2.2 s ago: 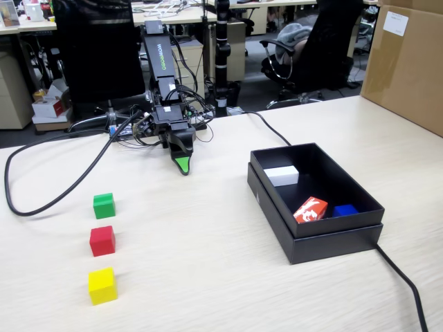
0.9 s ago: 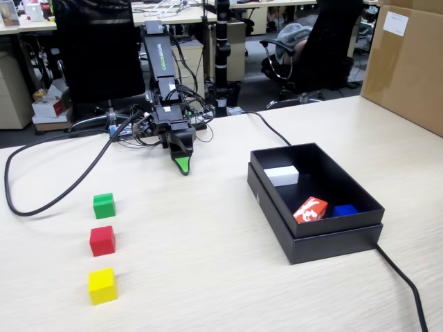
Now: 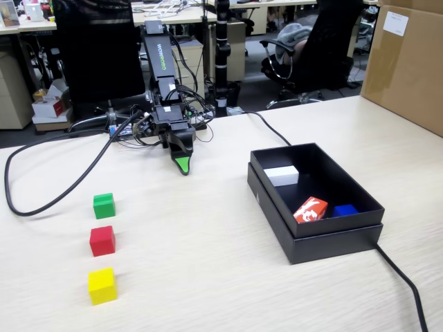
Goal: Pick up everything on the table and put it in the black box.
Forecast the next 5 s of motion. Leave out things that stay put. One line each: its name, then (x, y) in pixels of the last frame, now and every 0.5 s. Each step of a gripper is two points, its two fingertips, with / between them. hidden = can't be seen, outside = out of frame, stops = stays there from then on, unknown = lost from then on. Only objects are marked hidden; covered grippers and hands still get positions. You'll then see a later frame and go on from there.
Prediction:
black gripper with green finger pad: (186, 174)/(187, 172) (186, 174)/(187, 172) (186, 174)/(187, 172) (186, 174)/(187, 172) (186, 174)/(187, 172) (186, 174)/(187, 172) (186, 174)/(187, 172) (187, 173)/(188, 171) (188, 172)/(190, 170) (181, 146)/(186, 143) (145, 133)/(136, 136)

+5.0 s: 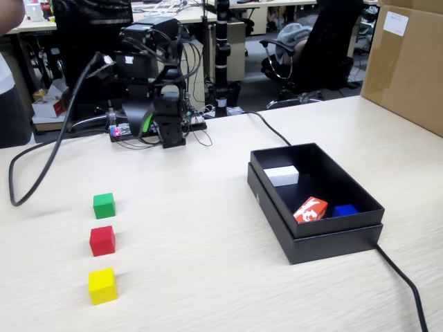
green cube: (104, 206) (104, 206) (104, 206) (104, 206) (105, 205) (109, 194) (199, 126) (265, 122) (286, 153) (287, 189) (287, 189)
black gripper with green finger pad: (145, 133)/(136, 136) (132, 153)/(122, 161) (119, 173)/(107, 187) (109, 192)/(97, 210) (105, 204)/(98, 218) (111, 194)/(105, 207) (198, 127)/(206, 136) (260, 125)/(277, 131) (280, 153)/(298, 159) (282, 181)/(296, 188) (282, 122)/(299, 118)

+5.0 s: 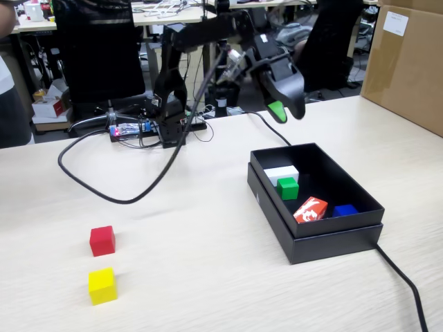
red cube: (102, 241) (102, 241) (102, 241) (102, 241) (102, 241) (102, 241) (103, 239) (106, 226) (137, 181) (221, 132) (241, 153)
black gripper with green finger pad: (282, 122)/(299, 118) (179, 137)/(183, 142) (137, 180)/(129, 190) (111, 212)/(96, 224) (105, 226)/(89, 241) (107, 233)/(92, 249) (107, 234)/(96, 250) (108, 226)/(101, 239) (137, 181)/(136, 194) (215, 130)/(229, 139) (237, 142)/(254, 148)

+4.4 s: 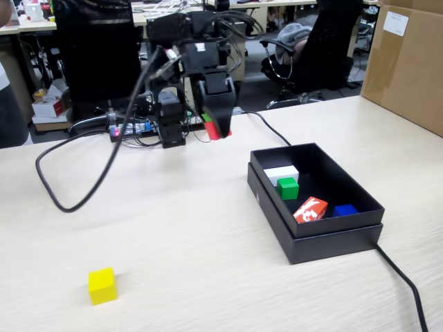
red cube: (217, 127) (237, 149) (256, 171) (272, 188) stops
black gripper with green finger pad: (211, 128)/(224, 137) (232, 140)/(249, 146) (254, 151)/(274, 156) (261, 158)/(281, 160) (201, 159)/(207, 158) (117, 209)/(103, 219) (106, 248)/(91, 258) (101, 273)/(86, 286) (103, 277)/(92, 292) (102, 276)/(94, 293) (101, 273)/(95, 287)

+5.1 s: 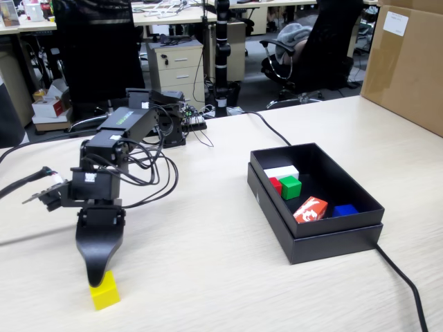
yellow cube: (104, 290) (102, 289) (101, 288) (99, 285) (98, 284) (98, 284) (97, 278) (94, 268) (155, 212) (231, 145) (273, 139)
black gripper with green finger pad: (100, 273)/(95, 286) (100, 273)/(96, 287) (99, 273)/(96, 288) (96, 271)/(94, 285) (95, 270)/(95, 284) (96, 272)/(98, 286) (94, 272)/(95, 286) (94, 268)/(95, 281) (153, 213)/(161, 223) (227, 144)/(243, 152) (270, 136)/(289, 141)

